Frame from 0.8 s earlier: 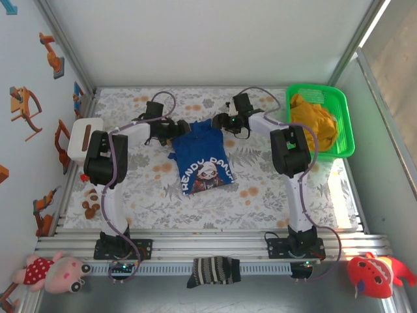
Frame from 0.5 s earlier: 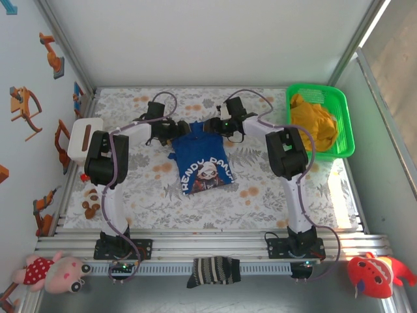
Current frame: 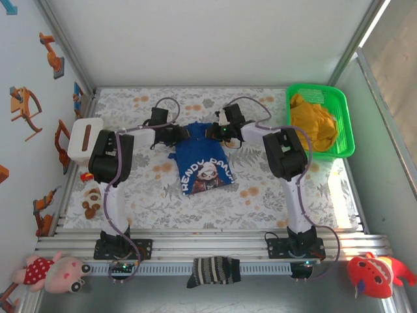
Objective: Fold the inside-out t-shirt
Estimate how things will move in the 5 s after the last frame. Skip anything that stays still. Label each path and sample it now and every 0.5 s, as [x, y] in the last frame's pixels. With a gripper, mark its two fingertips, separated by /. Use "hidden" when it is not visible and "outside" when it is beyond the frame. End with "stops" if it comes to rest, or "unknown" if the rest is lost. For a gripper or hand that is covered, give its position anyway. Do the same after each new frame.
blue printed t-shirt: [203, 158] [207, 158] [202, 136] [207, 103] [210, 153] [211, 146] [211, 140] [211, 140] [211, 140] [213, 137] [214, 135]
robot's left gripper: [186, 139]/[189, 137] [189, 138]/[189, 138] [187, 111]/[187, 111] [188, 95]/[188, 95] [197, 148]/[197, 148] [198, 133]/[199, 133] [197, 132]/[199, 132] [177, 118]/[192, 113] [199, 141]/[212, 135] [194, 130]/[207, 124] [179, 134]/[194, 128]
robot's right gripper: [206, 136]/[206, 136] [213, 131]/[213, 131] [213, 112]/[214, 113] [219, 93]/[220, 93] [220, 156]/[221, 156] [226, 139]/[227, 140] [227, 131]/[231, 133] [238, 128]/[241, 129] [224, 142]/[224, 142] [231, 136]/[231, 136] [237, 122]/[242, 124]

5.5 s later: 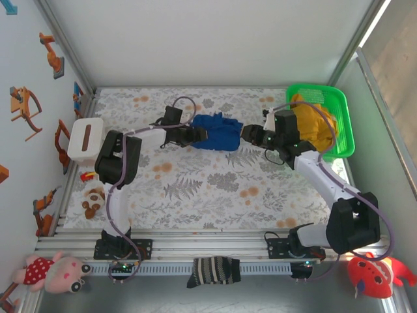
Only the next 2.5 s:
blue printed t-shirt: [216, 132] [182, 128] [165, 127] [161, 129] stops
robot's left gripper: [196, 141]/[206, 138] [175, 135]/[176, 135] [117, 134]/[132, 124] [109, 131]/[128, 124] [108, 150]/[130, 145] [118, 147]/[139, 145]
robot's right gripper: [242, 132]/[247, 134] [248, 134]/[254, 136] [260, 138]/[273, 142] [288, 137]/[307, 142] [290, 137]/[309, 142] [286, 134]/[309, 137]

